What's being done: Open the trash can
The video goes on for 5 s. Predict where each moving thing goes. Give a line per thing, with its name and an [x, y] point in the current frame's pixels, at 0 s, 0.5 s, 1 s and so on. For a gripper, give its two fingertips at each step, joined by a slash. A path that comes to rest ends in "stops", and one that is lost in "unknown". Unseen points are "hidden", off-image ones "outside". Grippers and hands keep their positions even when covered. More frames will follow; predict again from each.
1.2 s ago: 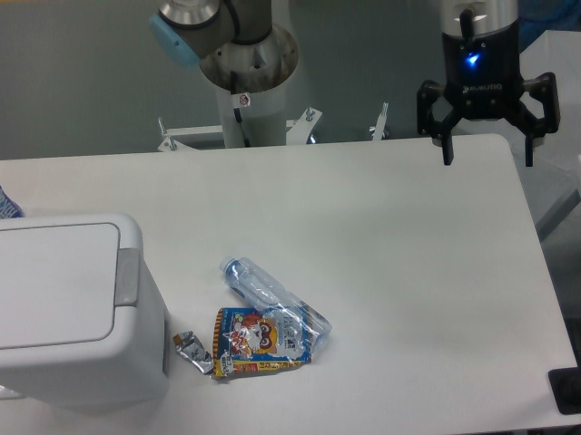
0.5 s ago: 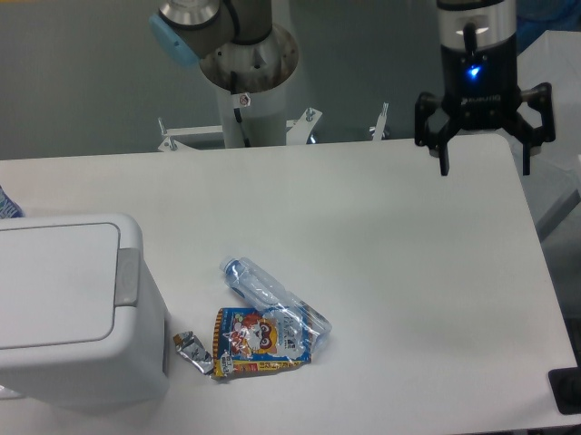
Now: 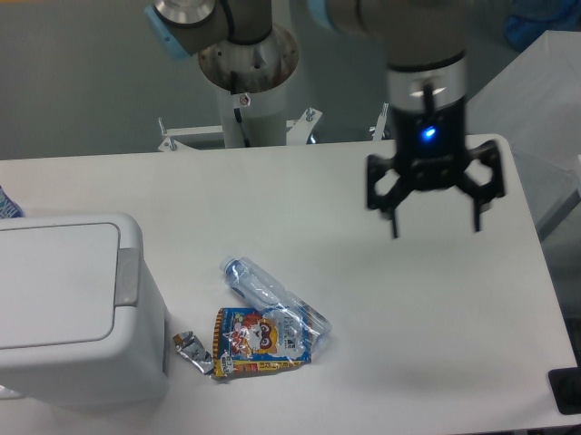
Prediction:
white trash can lid: [56, 285] [56, 285] [56, 285] [56, 285] [56, 285] [56, 285] [56, 284] [50, 278] [46, 275] hidden hidden
gripper: [479, 227]/[405, 235] [386, 255]/[312, 266] [298, 268]/[224, 282] [229, 274]/[156, 286] [209, 275]/[134, 286] [204, 277]/[131, 287] [205, 279]/[132, 289] [204, 282]/[132, 292] [202, 281]/[129, 291] [234, 268]/[160, 278] [300, 258]/[229, 274]

